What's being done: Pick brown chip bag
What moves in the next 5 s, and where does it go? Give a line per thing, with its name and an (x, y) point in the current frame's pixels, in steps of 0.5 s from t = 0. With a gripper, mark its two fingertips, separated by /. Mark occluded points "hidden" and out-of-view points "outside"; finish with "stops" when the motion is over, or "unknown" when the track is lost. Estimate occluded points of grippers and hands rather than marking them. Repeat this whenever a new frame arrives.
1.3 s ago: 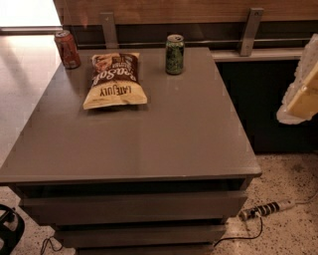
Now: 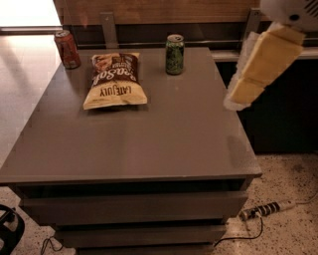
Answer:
robot gripper: (234, 108)/(227, 102) (208, 100)/(202, 94) (182, 92)/(178, 86) (171, 94)/(168, 86) (157, 96)/(156, 87) (142, 98)/(142, 88) (127, 101)/(128, 90) (124, 101)/(125, 89) (122, 102)/(123, 88) (120, 102)/(121, 87) (115, 101)/(117, 86)

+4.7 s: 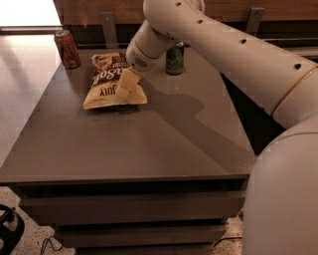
brown chip bag: (115, 81) (113, 80) (110, 80) (108, 79) (107, 78) (107, 78) (107, 77) (107, 77) (107, 77) (107, 77) (107, 72)
robot gripper: (119, 102)/(120, 87) (114, 101)/(115, 86) (109, 101)/(110, 85) (108, 101)/(109, 87) (108, 98)/(108, 89) (108, 97)/(108, 90) (107, 97)/(107, 90) (107, 97)/(107, 90) (107, 97)/(107, 90) (107, 97)/(107, 90) (109, 86)/(108, 80)

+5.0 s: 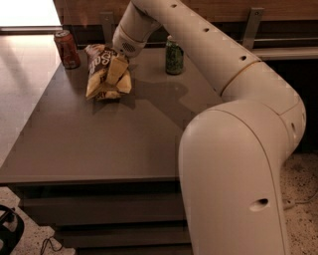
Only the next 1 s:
brown chip bag: (107, 72) (106, 57) (106, 47)
robot gripper: (109, 86)/(108, 80) (111, 66)/(109, 62) (113, 55)/(110, 50)

